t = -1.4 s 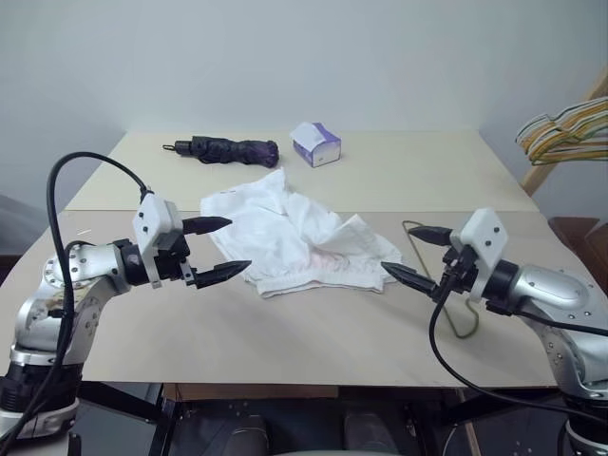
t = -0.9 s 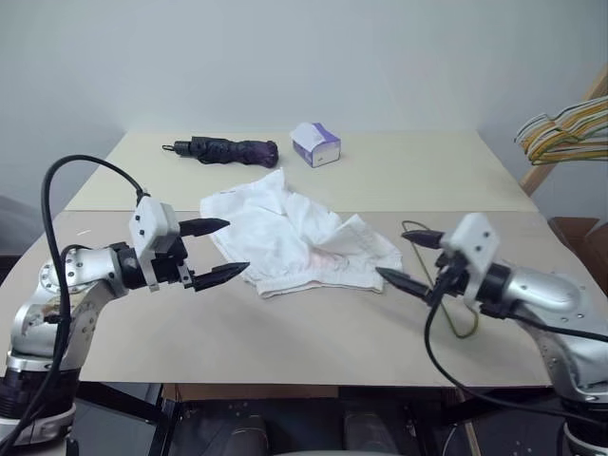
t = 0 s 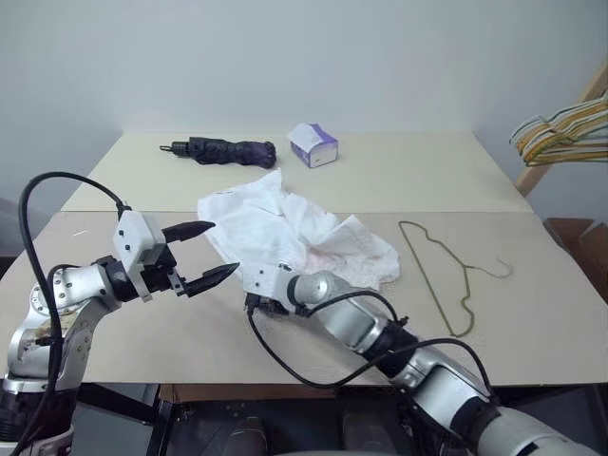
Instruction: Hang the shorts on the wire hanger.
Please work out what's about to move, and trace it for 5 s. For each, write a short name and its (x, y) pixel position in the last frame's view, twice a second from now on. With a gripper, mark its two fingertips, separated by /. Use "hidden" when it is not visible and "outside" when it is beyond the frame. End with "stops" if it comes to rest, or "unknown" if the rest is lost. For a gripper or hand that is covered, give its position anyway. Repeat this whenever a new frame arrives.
white shorts: (293, 238) (300, 253) (307, 267) (310, 273) (312, 274) (314, 274) (314, 274) (316, 273) (318, 272) (310, 293) (247, 85)
olive green wire hanger: (447, 273) (444, 272) (441, 271) (440, 271) (441, 271) (442, 271) (440, 270) (438, 270) (437, 269) (427, 267) (431, 266)
left gripper: (216, 224)/(239, 263) (222, 225)/(245, 264) (229, 225)/(250, 266) (228, 230)/(247, 272) (230, 236)/(247, 279) (231, 241)/(248, 285) (228, 264)/(236, 302) (227, 280)/(231, 302) (226, 296)/(226, 301) (209, 331)/(209, 335) (123, 53)/(122, 57)
right gripper: (258, 273)/(251, 294) (304, 278)/(300, 308) (349, 283)/(349, 321) (358, 285)/(355, 330) (352, 296)/(348, 327) (345, 306)/(342, 324) (350, 312)/(348, 319) (353, 309)/(352, 315) (356, 306)/(355, 311) (380, 291)/(381, 295) (331, 9)/(331, 14)

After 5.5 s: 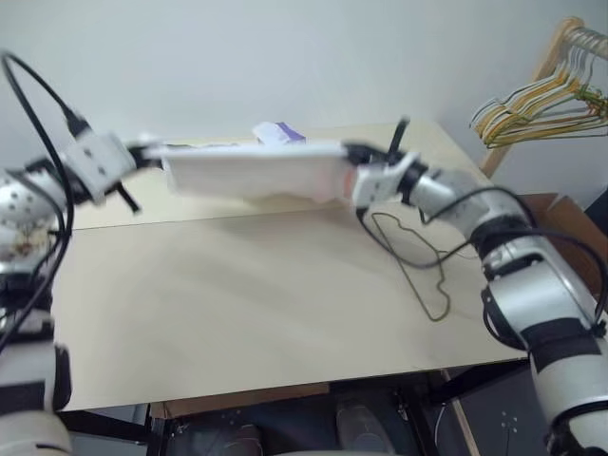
white shorts: (258, 172) (268, 238) (275, 295) (278, 307) (276, 310) (279, 308) (279, 308) (276, 310) (273, 311) (269, 313) (260, 317)
olive green wire hanger: (422, 261) (425, 265) (427, 268) (435, 270) (435, 270) (440, 268) (440, 272) (436, 272) (443, 266) (432, 246) (388, 219)
left gripper: (171, 150)/(172, 155) (185, 281)/(186, 286) (193, 390)/(194, 399) (192, 294)/(190, 344) (234, 240)/(243, 288) (249, 234)/(260, 280) (252, 235)/(263, 280) (257, 234)/(268, 280) (257, 233)/(269, 279) (263, 230)/(274, 273) (273, 228)/(281, 265)
right gripper: (340, 147)/(340, 152) (351, 237)/(352, 241) (360, 316)/(362, 324) (388, 302)/(390, 342) (441, 281)/(420, 305) (453, 288)/(445, 297) (461, 282)/(457, 298) (470, 288)/(455, 304) (466, 297)/(460, 305) (455, 280)/(453, 285) (429, 232)/(428, 237)

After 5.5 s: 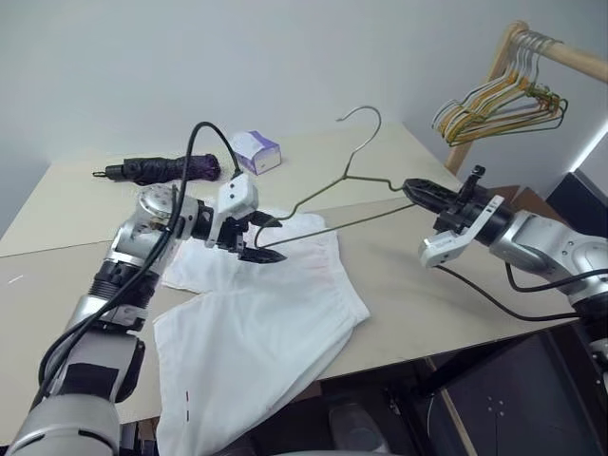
white shorts: (251, 320) (249, 319) (247, 318) (261, 316) (268, 313) (269, 313) (269, 313) (273, 310) (278, 308) (281, 306) (283, 306)
olive green wire hanger: (344, 192) (331, 208) (316, 226) (314, 239) (317, 240) (326, 239) (398, 245) (439, 272) (443, 278) (435, 277) (416, 266)
left gripper: (283, 225)/(288, 257) (274, 240)/(277, 258) (259, 253)/(261, 260) (256, 258)/(257, 263) (257, 258)/(258, 263) (261, 246)/(261, 267) (240, 219)/(249, 258) (240, 226)/(250, 271) (241, 232)/(250, 278) (238, 235)/(248, 281) (236, 235)/(246, 280)
right gripper: (403, 184)/(403, 189) (397, 191)/(394, 212) (390, 198)/(383, 240) (367, 230)/(368, 273) (359, 256)/(359, 268) (366, 265)/(365, 269) (416, 291)/(415, 295) (443, 319)/(443, 323) (447, 327)/(447, 330) (446, 327)/(446, 330) (431, 312)/(431, 315)

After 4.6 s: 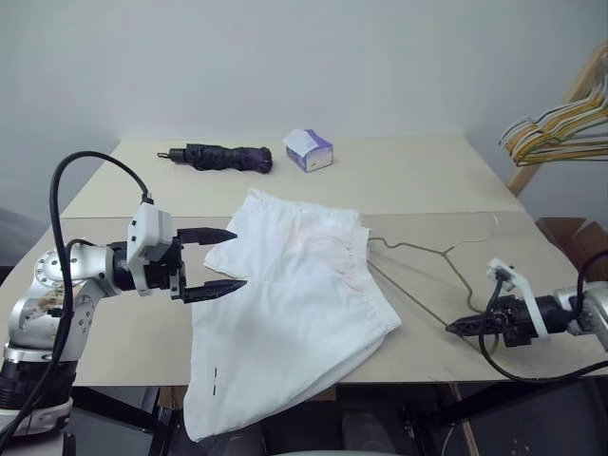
white shorts: (282, 306) (283, 306) (288, 301) (289, 287) (275, 304) (269, 312) (266, 315) (261, 314) stops
olive green wire hanger: (433, 277) (411, 263) (407, 241) (378, 192) (327, 231) (314, 239) (312, 237) (308, 216) (304, 206) stops
left gripper: (237, 236)/(247, 281) (236, 235)/(246, 280) (235, 233)/(245, 279) (235, 216)/(243, 262) (255, 207)/(250, 254) (266, 229)/(257, 259) (264, 242)/(262, 251) (258, 241)/(258, 245) (251, 241)/(251, 245) stops
right gripper: (446, 327)/(446, 331) (427, 309)/(427, 312) (422, 282)/(422, 285) (414, 235)/(414, 238) (379, 259)/(378, 263) (370, 262)/(368, 271) (372, 255)/(368, 272) (368, 258)/(354, 280) (344, 274)/(319, 289) (349, 274)/(332, 283) (330, 278)/(321, 284)

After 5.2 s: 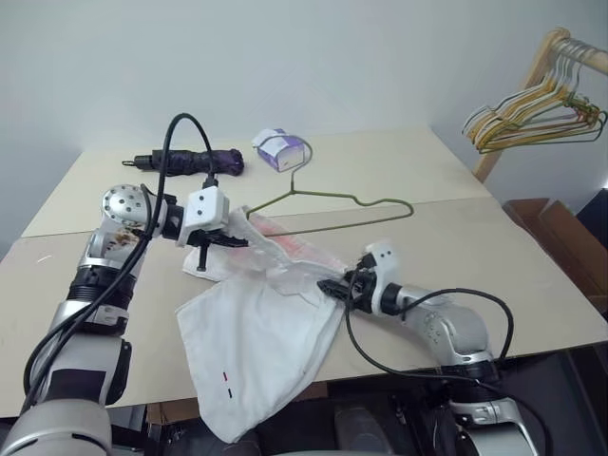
white shorts: (258, 313) (260, 317) (272, 317) (278, 312) (283, 306) (290, 299) (310, 293) (312, 294) (314, 295) (335, 301) (370, 288)
olive green wire hanger: (302, 206) (288, 223) (274, 244) (275, 250) (276, 250) (280, 237) (296, 223) (302, 225) (307, 226) (350, 233) (409, 216)
left gripper: (248, 241)/(248, 245) (243, 256)/(243, 259) (232, 268)/(232, 272) (232, 271)/(232, 275) (232, 271)/(232, 275) (233, 261)/(233, 264) (246, 247)/(246, 251) (251, 245)/(252, 249) (257, 242)/(258, 247) (254, 150)/(269, 190) (269, 119)/(293, 158)
right gripper: (322, 280)/(316, 284) (333, 275)/(331, 278) (354, 268)/(352, 270) (350, 262)/(349, 265) (350, 250)/(344, 259) (374, 217)/(353, 249) (356, 213)/(347, 246) (354, 230)/(349, 249) (352, 248)/(351, 252) (391, 267)/(389, 271) (435, 256)/(433, 260)

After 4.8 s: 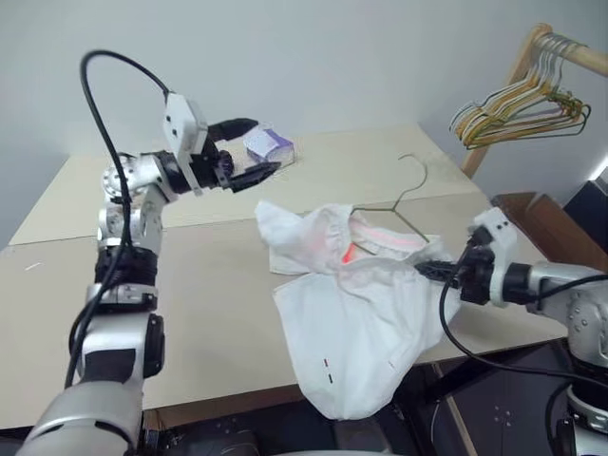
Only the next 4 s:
white shorts: (355, 298) (391, 274) (453, 261) (515, 248) (554, 281) (561, 290) (555, 280) (553, 282) (556, 287)
olive green wire hanger: (382, 228) (450, 198) hidden hidden hidden hidden hidden hidden hidden
left gripper: (258, 123)/(281, 164) (286, 115)/(312, 149) (287, 99)/(314, 132) (289, 84)/(317, 115) (288, 86)/(317, 117) (289, 87)/(318, 120) (294, 91)/(322, 126) (289, 114)/(315, 150) (252, 207)/(275, 246)
right gripper: (416, 264)/(414, 268) (463, 244)/(461, 248) (526, 223)/(525, 227) (590, 202)/(589, 206) outside (599, 209)/(597, 217) outside (548, 169)/(515, 191) (422, 143)/(381, 175)

